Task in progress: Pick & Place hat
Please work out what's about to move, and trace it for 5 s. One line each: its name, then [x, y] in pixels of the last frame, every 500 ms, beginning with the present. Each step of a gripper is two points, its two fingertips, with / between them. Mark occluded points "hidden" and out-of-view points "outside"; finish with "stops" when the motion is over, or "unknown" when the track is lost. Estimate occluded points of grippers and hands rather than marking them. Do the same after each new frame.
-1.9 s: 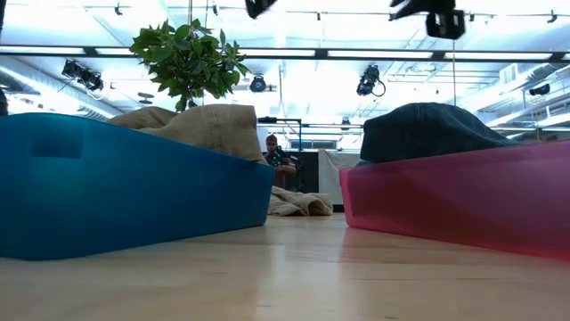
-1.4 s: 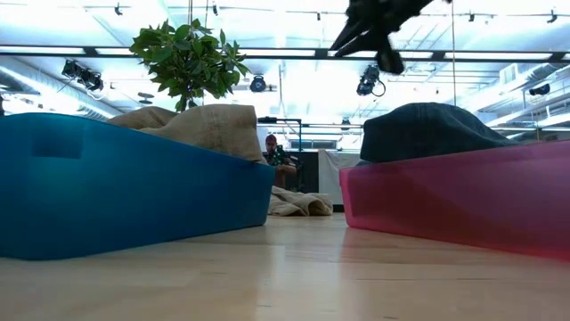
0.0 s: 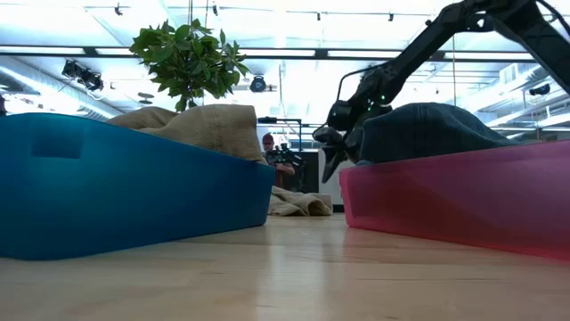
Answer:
tan baseball cap: [287, 201] [287, 201] [286, 201] [290, 189] [303, 135] [320, 57] [318, 22] [322, 8] [321, 2] [315, 2] hidden
robot's right gripper: [324, 180]/[342, 194] [318, 191]/[335, 206] [310, 190]/[323, 202] [319, 186]/[319, 187] [327, 100]/[327, 100] [325, 11]/[325, 11] outside outside outside outside outside

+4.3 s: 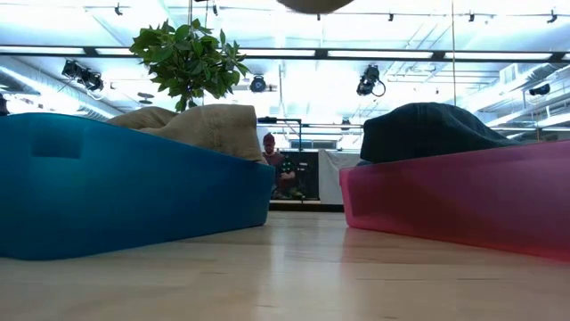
tan baseball cap: [315, 2] hidden [379, 0] [352, 0] [324, 0] [308, 0] [298, 0] [298, 0] [299, 0] [307, 0] [338, 0]

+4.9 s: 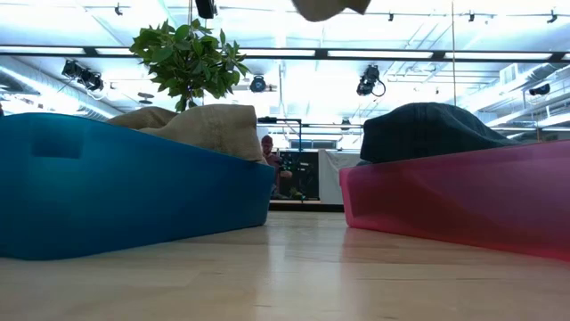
tan baseball cap: [330, 0] [374, 0] [360, 0] [351, 0] [344, 1] [335, 4] [316, 5] [237, 4] [184, 14] [179, 17] [163, 28]

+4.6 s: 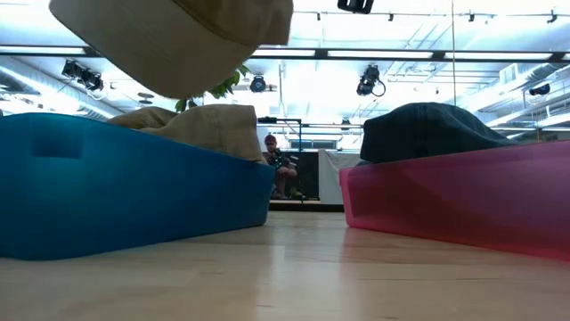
tan baseball cap: [178, 18] [160, 30] [141, 43] [134, 58] [136, 75] [137, 91] [148, 103] [159, 109] stops
robot's left gripper: outside outside outside outside outside [106, 46]/[106, 46] [163, 86]/[163, 86] [160, 87]/[160, 86] [162, 115]/[161, 114] [184, 81]/[181, 68] [187, 49]/[186, 36]

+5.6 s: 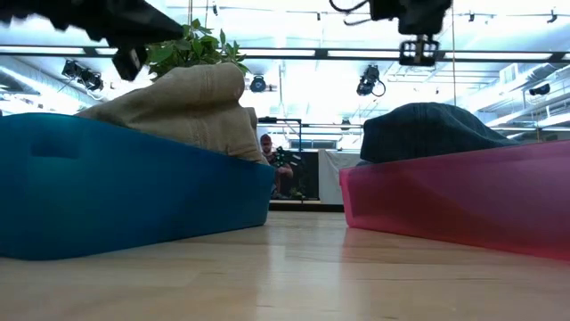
robot's left gripper: [188, 28]/[188, 27] outside [161, 8]/[161, 8] [152, 28]/[152, 28] [138, 7]/[138, 7] [144, 24]/[144, 24] [151, 65]/[151, 65] [148, 79]/[148, 79] [148, 78]/[148, 78] stops
robot's right gripper: [411, 24]/[411, 27] [434, 24]/[434, 24] [426, 1]/[426, 1] [421, 9]/[421, 9] [419, 13]/[419, 13] [419, 13]/[419, 13] [422, 16]/[422, 16] [423, 23]/[424, 24] [435, 21]/[435, 22] [427, 5]/[427, 6] outside

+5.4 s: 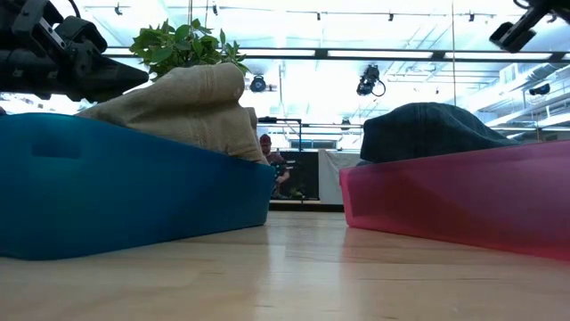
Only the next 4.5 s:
robot's right gripper: outside outside [490, 54]/[490, 55] [474, 61]/[474, 62] [465, 74]/[465, 75] stops

